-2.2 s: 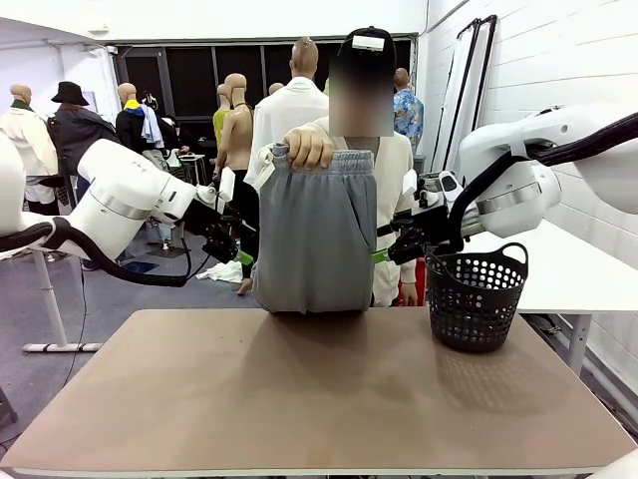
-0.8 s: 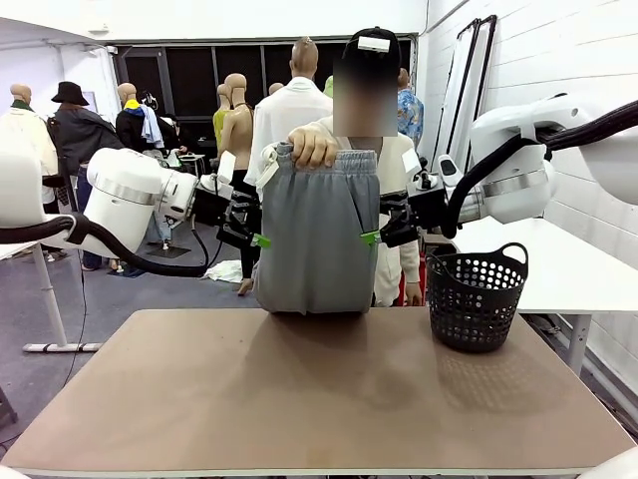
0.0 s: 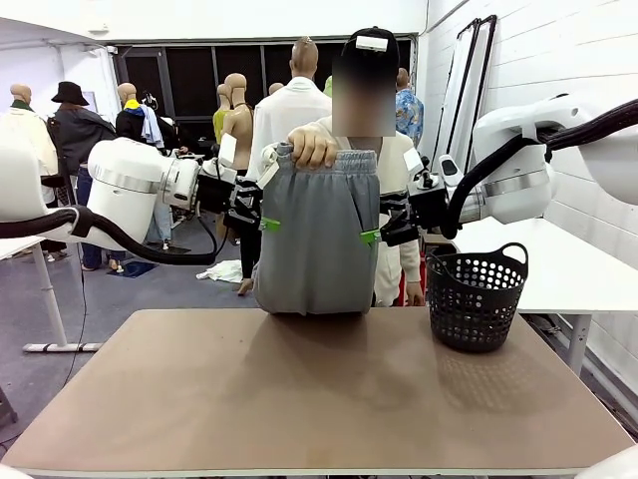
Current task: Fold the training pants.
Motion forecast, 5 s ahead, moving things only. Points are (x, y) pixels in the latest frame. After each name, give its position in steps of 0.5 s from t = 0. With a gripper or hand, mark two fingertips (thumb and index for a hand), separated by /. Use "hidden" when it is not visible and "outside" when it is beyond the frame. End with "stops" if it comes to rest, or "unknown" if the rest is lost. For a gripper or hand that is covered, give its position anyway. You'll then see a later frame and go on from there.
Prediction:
robot's left gripper: (279, 227)/(282, 201) (280, 228)/(283, 202) (284, 221)/(285, 200) (286, 213)/(286, 194) (287, 211)/(288, 193) (289, 208)/(291, 190) (290, 207)/(294, 190) (295, 203)/(297, 192) (297, 198)/(298, 195) (299, 202)/(299, 201) (299, 203)/(299, 202)
robot's right gripper: (360, 215)/(361, 237) (358, 210)/(359, 232) (351, 199)/(352, 220) (350, 197)/(354, 216) (348, 192)/(352, 209) (343, 192)/(348, 208) (341, 191)/(345, 207) (336, 189)/(338, 198) (335, 194)/(335, 195) stops

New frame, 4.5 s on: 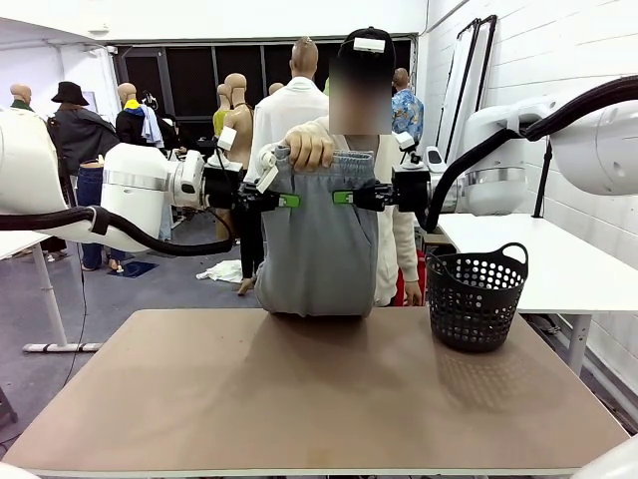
hand on the left: (321, 158)/(326, 167) (323, 159)/(327, 160) (327, 154)/(322, 143) outside outside outside outside outside outside outside outside
hand on the right: (409, 300)/(416, 306) (410, 301)/(417, 306) (412, 301)/(419, 306) (408, 303)/(415, 309) (379, 303)/(384, 310) outside outside (366, 309)/(372, 317) (364, 308)/(370, 316) (360, 288)/(362, 297) (364, 248)/(363, 257)

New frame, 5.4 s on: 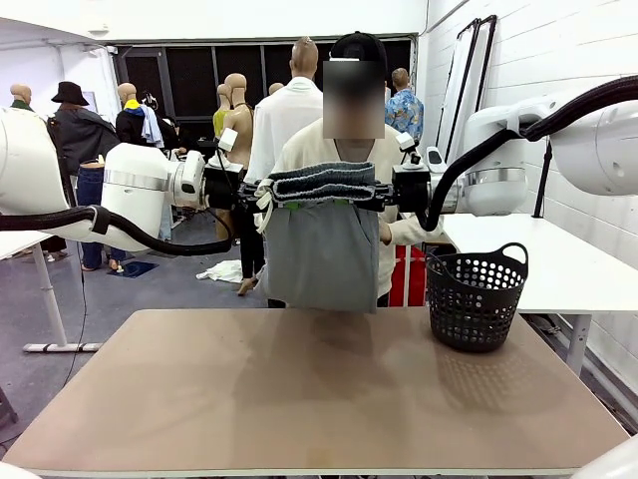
gray training pants: (320, 237) (319, 240) (318, 242) (319, 242) (320, 242) (320, 250) (319, 260) stops
hand on the right: (368, 228)/(365, 237) outside outside outside outside outside (364, 225)/(361, 234) outside outside outside (368, 202)/(365, 211)

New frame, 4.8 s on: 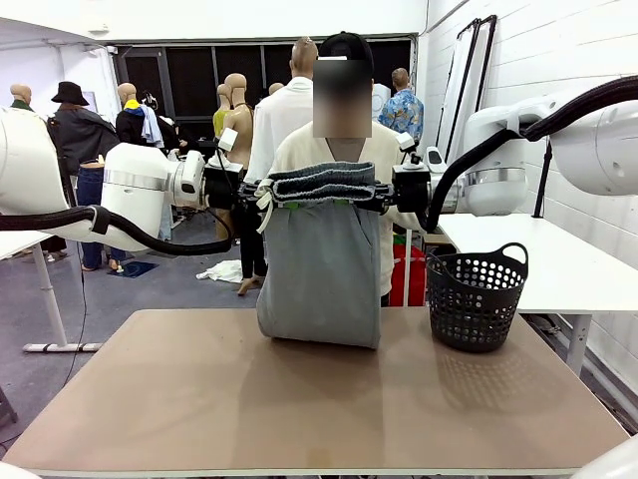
hand on the left: outside outside outside outside (280, 163)/(281, 169) (281, 158)/(280, 167) (285, 162)/(279, 170) (307, 164)/(316, 160) (320, 166)/(333, 164) (319, 167)/(323, 177) (315, 164)/(317, 173)
hand on the right: (367, 202)/(364, 211) (369, 204)/(366, 213) (365, 193)/(362, 202) (361, 180)/(357, 188) (356, 160)/(350, 161) (355, 157)/(355, 168) (349, 163)/(362, 183) (346, 156)/(356, 174) (344, 151)/(351, 171) (342, 155)/(342, 176) (339, 164)/(330, 176)

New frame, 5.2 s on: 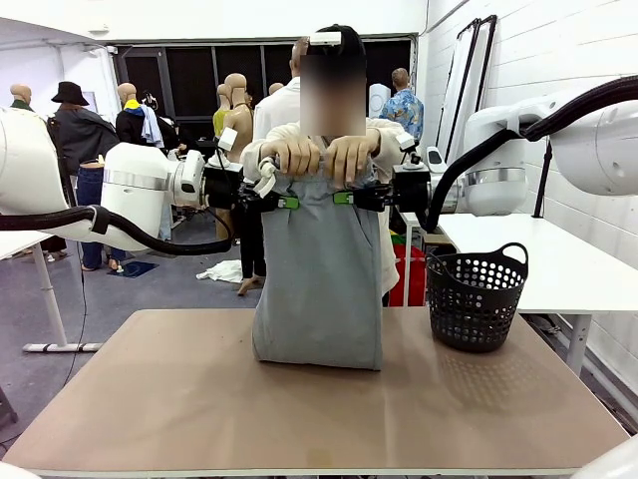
hand on the left: (311, 164)/(313, 174) (317, 163)/(319, 175) (319, 163)/(320, 176) (320, 165)/(323, 178) (318, 165)/(321, 175) (321, 163)/(328, 172) stops
hand on the right: (337, 164)/(329, 177) (337, 163)/(329, 180) (337, 163)/(328, 180) (338, 164)/(329, 178) (372, 121)/(366, 106) (407, 256)/(415, 264) (409, 289)/(413, 297) (409, 296)/(412, 304) (407, 297)/(410, 305) (401, 300)/(407, 306) (398, 300)/(404, 307)

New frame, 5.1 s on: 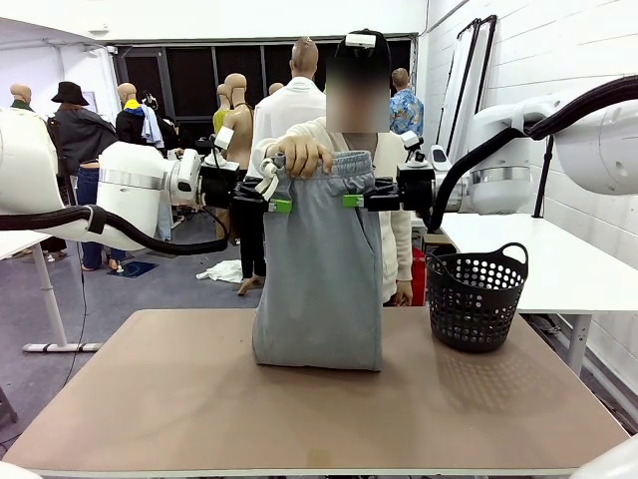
gray training pants: (320, 262) (321, 265) (322, 265) (323, 265) (322, 268) (322, 269) (323, 269) (323, 271) stops
hand on the left: (321, 163)/(327, 173) (323, 166)/(329, 176) (325, 166)/(331, 177) (323, 166)/(326, 177) (325, 169)/(331, 181) (326, 169)/(333, 181) (325, 168)/(333, 179) (327, 169)/(334, 181) (325, 171)/(333, 183) stops
robot's left gripper: (291, 207)/(293, 195) (279, 210)/(282, 194) (269, 210)/(271, 195) (269, 208)/(271, 193) (268, 208)/(270, 194) (262, 205)/(263, 191) (260, 204)/(261, 191) (261, 204)/(262, 192) (265, 204)/(268, 192) (267, 209)/(270, 198) (268, 209)/(271, 199)
robot's right gripper: (343, 190)/(343, 200) (359, 187)/(357, 198) (381, 192)/(378, 201) (380, 191)/(379, 199) (381, 189)/(383, 194) (383, 188)/(385, 194) (385, 189)/(386, 195) (381, 192)/(380, 199) (379, 192)/(379, 200) (385, 192)/(384, 199) (383, 195)/(384, 203)

